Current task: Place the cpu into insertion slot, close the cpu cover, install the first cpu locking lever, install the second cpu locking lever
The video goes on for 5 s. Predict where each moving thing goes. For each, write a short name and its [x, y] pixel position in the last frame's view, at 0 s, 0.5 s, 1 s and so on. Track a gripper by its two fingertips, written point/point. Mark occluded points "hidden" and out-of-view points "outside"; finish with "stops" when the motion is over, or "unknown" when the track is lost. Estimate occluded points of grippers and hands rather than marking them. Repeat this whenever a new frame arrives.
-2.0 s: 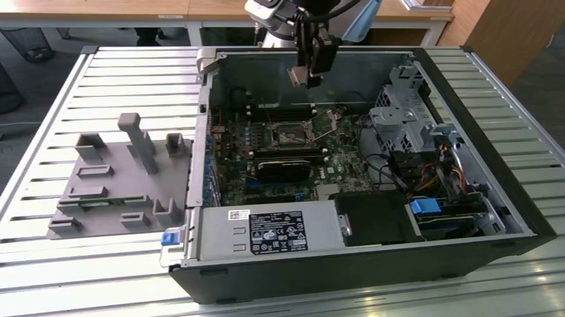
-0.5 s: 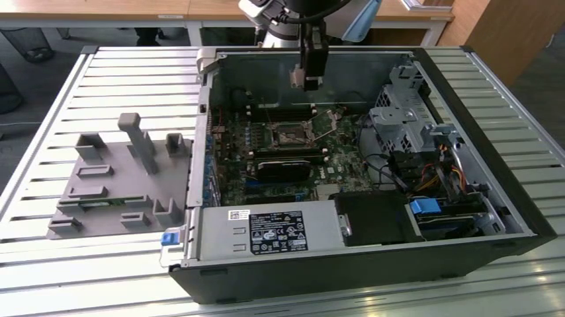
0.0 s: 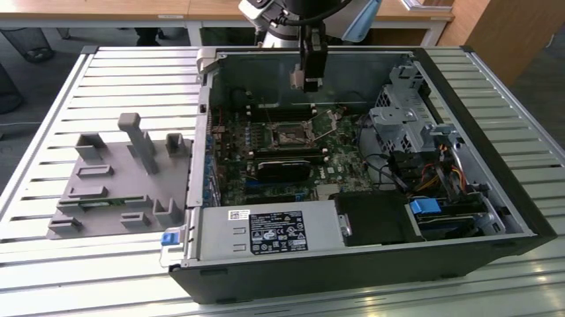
square silver CPU chip: [303, 79] [302, 82] [302, 83] [302, 85] [301, 87] [300, 90] [300, 93] stops
gripper: [309, 95]/[306, 78] [309, 97]/[305, 80] [309, 98]/[304, 81] [309, 100]/[304, 83] [309, 102]/[304, 85] [308, 105]/[303, 88] [308, 108]/[302, 90] stops

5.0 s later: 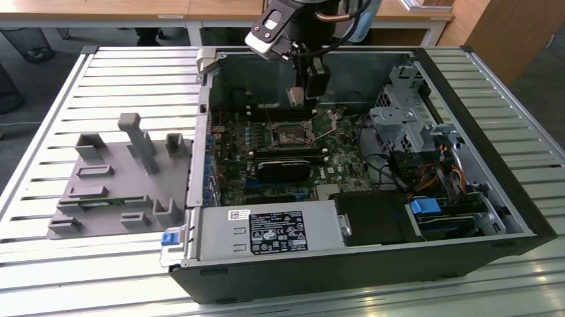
square silver CPU chip: [299, 96] [299, 97] [299, 98] [299, 99] [299, 100] [299, 102] [299, 103] [299, 105] [298, 106] [297, 108] [296, 110]
gripper: [308, 110]/[301, 93] [308, 111]/[301, 94] [307, 112]/[301, 94] [307, 113]/[301, 96] [307, 114]/[301, 97] [307, 116]/[300, 99] [306, 117]/[300, 100] [305, 117]/[299, 100] [304, 118]/[299, 102] [303, 121]/[298, 105] [302, 124]/[298, 107]

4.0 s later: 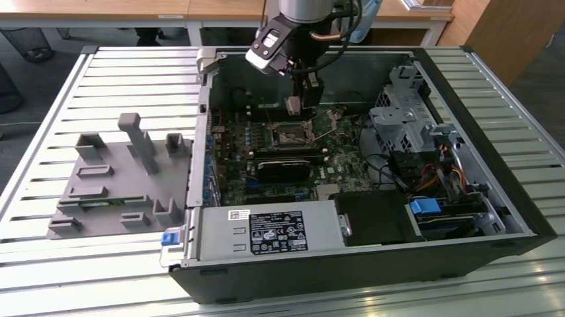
square silver CPU chip: [298, 106] [297, 108] [296, 110] [296, 112] [295, 114] [294, 117] [293, 120] [293, 122] [291, 124] stops
gripper: [304, 118]/[299, 102] [303, 121]/[298, 105] [302, 124]/[298, 107] [301, 126]/[297, 110] [301, 128]/[297, 112] [300, 131]/[296, 115] [299, 133]/[295, 117] [297, 135]/[293, 119] [295, 137]/[291, 121] stops

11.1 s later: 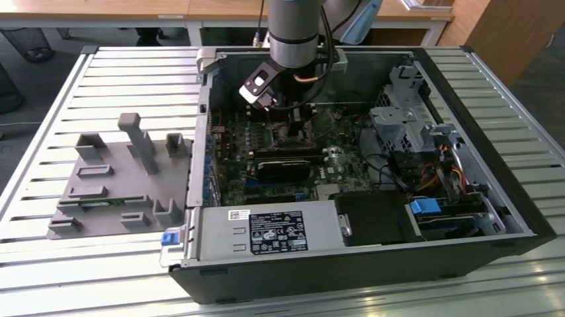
gripper: [292, 139]/[290, 129] [292, 135]/[291, 131] [291, 133]/[291, 132] [292, 132]/[291, 132] [292, 132]/[291, 131] [292, 130]/[292, 130] [292, 127]/[292, 126] [292, 123]/[292, 123] [292, 118]/[292, 117] stops

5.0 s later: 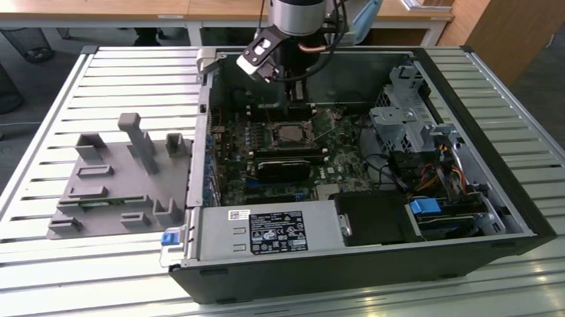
gripper: [292, 118]/[292, 117] [293, 119]/[293, 118] [301, 119]/[301, 118] [308, 118]/[308, 118] [313, 118]/[313, 117] [319, 117]/[318, 116] [323, 117]/[323, 116] [327, 117]/[327, 116] [329, 117]/[329, 116] [332, 117]/[332, 116] [335, 116]/[335, 116]

